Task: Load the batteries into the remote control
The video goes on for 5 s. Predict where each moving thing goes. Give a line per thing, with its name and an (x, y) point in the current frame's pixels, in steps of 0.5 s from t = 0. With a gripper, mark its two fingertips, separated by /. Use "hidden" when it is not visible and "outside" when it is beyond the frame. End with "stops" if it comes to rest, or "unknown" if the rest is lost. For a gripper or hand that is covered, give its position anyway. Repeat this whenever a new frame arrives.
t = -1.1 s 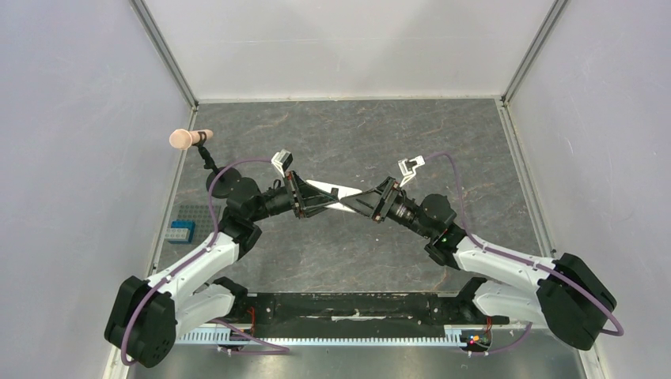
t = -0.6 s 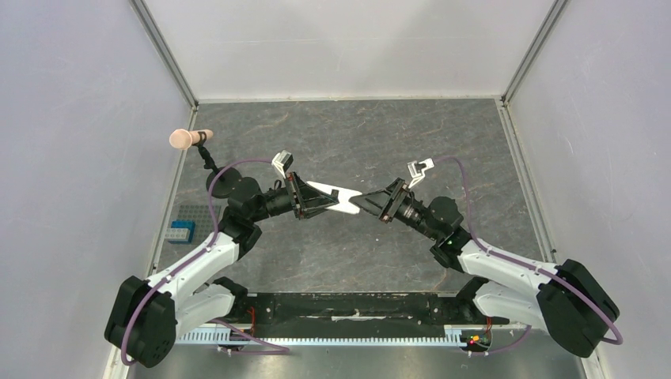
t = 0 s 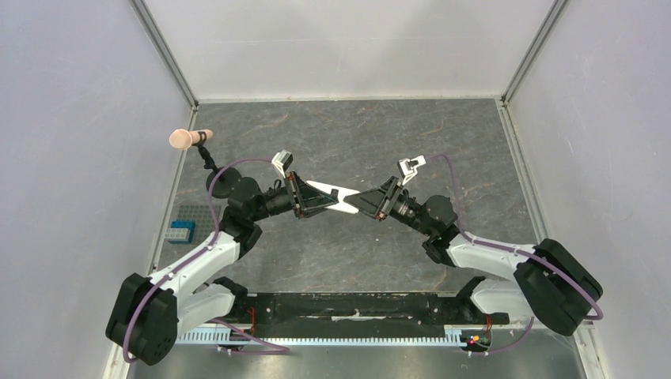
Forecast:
white remote control with red face: (334, 197) (332, 195) (332, 202) (332, 218) (329, 223) (328, 223) (327, 217) (364, 188) hidden hidden (399, 195)
robot's left gripper: (338, 201)/(338, 199) (337, 200)/(337, 199) (337, 206)/(337, 204) (334, 221)/(335, 222) (330, 228)/(331, 229) (329, 230)/(330, 231) (328, 225)/(332, 231) (281, 192)/(302, 193) (271, 193)/(293, 191) (272, 194)/(293, 192) (265, 197)/(287, 196)
robot's right gripper: (344, 199)/(345, 200) (338, 197)/(337, 198) (340, 196)/(340, 197) (339, 204)/(348, 189) (346, 236)/(348, 217) (340, 238)/(340, 230) (337, 232)/(337, 229) (363, 204)/(367, 202) (414, 197)/(419, 195) (411, 200)/(416, 198) (393, 208)/(406, 203)

